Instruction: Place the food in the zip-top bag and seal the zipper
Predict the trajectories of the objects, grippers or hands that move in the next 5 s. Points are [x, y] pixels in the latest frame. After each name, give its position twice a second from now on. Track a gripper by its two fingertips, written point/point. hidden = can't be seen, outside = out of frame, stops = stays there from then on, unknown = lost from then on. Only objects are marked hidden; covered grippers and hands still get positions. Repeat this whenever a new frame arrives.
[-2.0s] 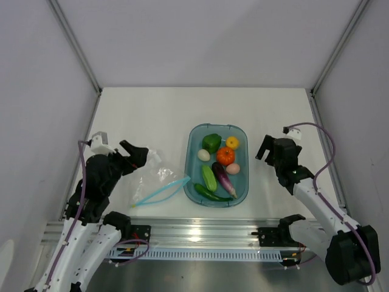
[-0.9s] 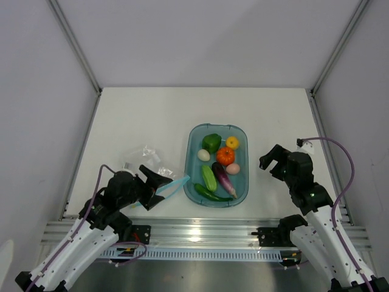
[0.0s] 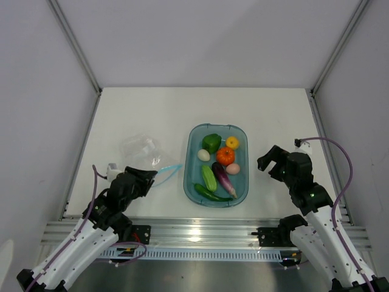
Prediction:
clear zip-top bag with blue zipper: [147, 162] [147, 159] [146, 159] [146, 159] [146, 159] [146, 159] [144, 158] [149, 157] [164, 156] [164, 158] [163, 160]
robot's left gripper: [153, 179]/[155, 172] [150, 173]/[150, 173] [147, 169]/[148, 168] [122, 167]/[130, 160] [112, 171]/[123, 164] [107, 169]/[120, 164] [106, 169]/[120, 165] [122, 165]/[138, 164] [141, 161]/[157, 165] [152, 161]/[166, 166] [154, 159]/[167, 163]
robot's right gripper: [258, 159]/[276, 168] [256, 160]/[275, 168] [210, 166]/[228, 163] [161, 172]/[175, 174] [152, 170]/[160, 175] [150, 169]/[156, 175] [153, 168]/[156, 169] [156, 156]/[156, 156] [163, 153]/[163, 153] stops

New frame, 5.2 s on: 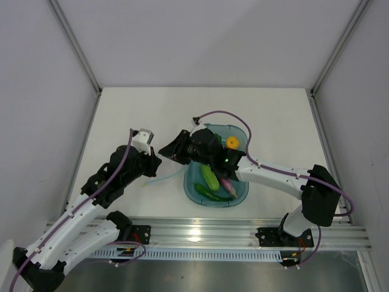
clear zip-top bag with blue zipper: [163, 162] [162, 165] [159, 165] [156, 165] [157, 167] [159, 169] [160, 170] [161, 174] [162, 179] [162, 182] [165, 184]
orange-red tomato: hidden hidden hidden hidden hidden [226, 156] [225, 157] [206, 164] [183, 172] [167, 173] [164, 185]
robot's left gripper: [161, 160]/[161, 160] [154, 162]/[154, 162] [149, 161]/[149, 161] [145, 162]/[145, 162] [150, 164]/[150, 164] [150, 164]/[150, 164] [151, 164]/[151, 164] [152, 166]/[152, 166] [158, 170]/[158, 170] stops
robot's right gripper: [160, 152]/[163, 154] [169, 160]/[181, 163] [177, 170]/[193, 172] [205, 164]/[227, 163] [217, 160]/[237, 158] [215, 153]/[235, 152] [216, 154]/[231, 153] [205, 146]/[222, 144] [169, 167]/[186, 156] [156, 166]/[174, 156] [154, 167]/[176, 155]

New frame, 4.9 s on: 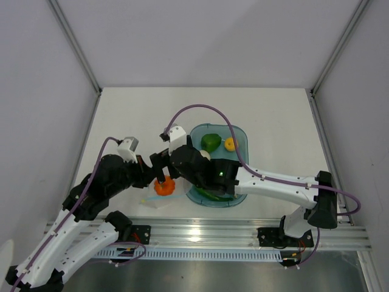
light green gourd: hidden hidden [209, 178] [209, 178] [208, 178] [208, 173] [196, 159] [170, 151] [160, 155] [164, 169] [165, 180]
robot's right gripper: [154, 168]/[175, 155] [181, 150]/[204, 143] [213, 152]/[231, 150] [204, 172]/[216, 170] [200, 179]/[213, 176] [201, 174]/[211, 172] [199, 153]/[210, 149] [161, 156]/[172, 148] [155, 160]/[165, 152] [153, 167]/[172, 153] [168, 154]/[191, 143]

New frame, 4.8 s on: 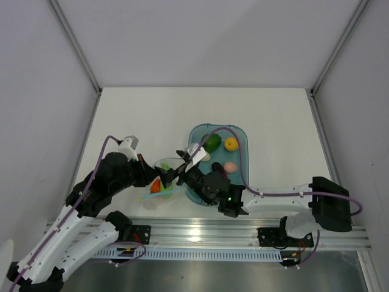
orange-red tomato: [157, 186] [157, 186] [157, 186] [157, 186] [157, 186] [157, 186] [158, 186] [160, 187] [159, 187] [155, 185] [149, 182]
light green gourd: [166, 181] [165, 179] [165, 179] [165, 179] [165, 179] [165, 179] [167, 180] [168, 182] [168, 181] [164, 180] [157, 177]
dark green chili pepper: hidden [211, 195] [211, 195] [211, 195] [212, 189] [213, 175] [187, 162] [168, 163] [169, 190] [165, 196] [160, 194]
robot's left gripper: [159, 172]/[159, 172] [156, 170]/[156, 170] [156, 170]/[156, 170] [155, 170]/[155, 170] [155, 170]/[155, 170] [155, 170]/[155, 170] [159, 171]/[159, 171] [161, 171]/[161, 171] [160, 171]/[160, 171] [154, 170]/[154, 170] [148, 167]/[148, 167]
robot's right gripper: [156, 166]/[176, 152] [205, 138]/[228, 136] [206, 170]/[221, 166] [197, 191]/[208, 186] [197, 190]/[203, 187] [202, 165]/[207, 162] [185, 155]/[190, 149] [159, 165]/[163, 158] [158, 176]/[168, 158] [168, 165]/[184, 150] [215, 145]/[231, 143]

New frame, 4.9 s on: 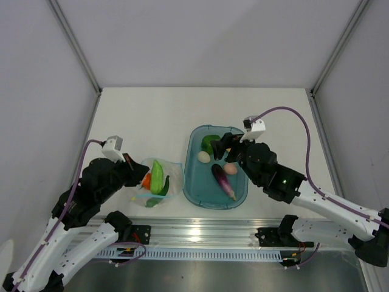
clear zip-top bag with blue zipper: [158, 182] [158, 183] [159, 183] [159, 183] [160, 183] [161, 184] [163, 186] [163, 188] [162, 189] [160, 189] [159, 191]
orange-red tomato: [149, 181] [149, 183] [150, 184] [150, 184] [150, 184] [152, 184] [156, 186] [159, 186] [160, 182] stops
light green gourd: [157, 177] [157, 178] [158, 178] [159, 178] [159, 178] [161, 179] [165, 182] [168, 184] [167, 187] stops
dark green chili pepper: [160, 193] [161, 194] [162, 194] [163, 194] [163, 194] [164, 195] [168, 199] [169, 201] [162, 202] [160, 203] [159, 203]
purple eggplant: [223, 181] [223, 181] [223, 181] [223, 181] [223, 178] [214, 158] [180, 162] [174, 188] [172, 200] [170, 204] [169, 206]
robot's left gripper: [148, 167]/[148, 167] [148, 168]/[148, 168] [148, 169]/[148, 169] [149, 168]/[149, 168] [149, 168]/[149, 168] [151, 169]/[151, 169] [156, 171]/[156, 171] stops
robot's right gripper: [211, 141]/[229, 139] [209, 163]/[226, 160] [203, 168]/[219, 164] [207, 172]/[222, 167] [212, 170]/[221, 168] [204, 144]/[214, 140] [167, 162]/[173, 151] [161, 177]/[169, 160] [167, 173]/[183, 157] [177, 182]/[190, 175] [175, 200]/[184, 197]

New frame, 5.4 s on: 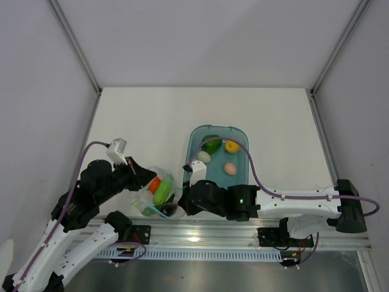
clear zip-top bag with blue zipper: [159, 193] [162, 172] [161, 176] [161, 176] [161, 176] [161, 174] stops
light green gourd: [163, 190] [160, 170] [160, 178] [160, 176] [160, 177] [161, 176] [163, 174] stops
dark green chili pepper: [158, 206] [173, 180] [164, 190] [161, 190] [158, 194] [158, 194] [161, 192] stops
purple eggplant: [168, 207] [166, 181] [168, 186] [166, 185] [166, 186] [167, 185] [170, 183] stops
green bell pepper: [211, 144] hidden hidden hidden hidden [211, 144] [211, 144] [211, 143] [208, 141] [193, 144] [181, 147]
robot's right gripper: [179, 202]/[179, 202] [157, 147]/[157, 147] [153, 162]/[153, 162] [156, 160]/[168, 157] [192, 137]/[210, 134] [207, 130]/[226, 135] [203, 137]/[221, 143] [204, 141]/[220, 147] [205, 141]/[219, 145] [190, 137]/[206, 135] [162, 173]/[174, 162]

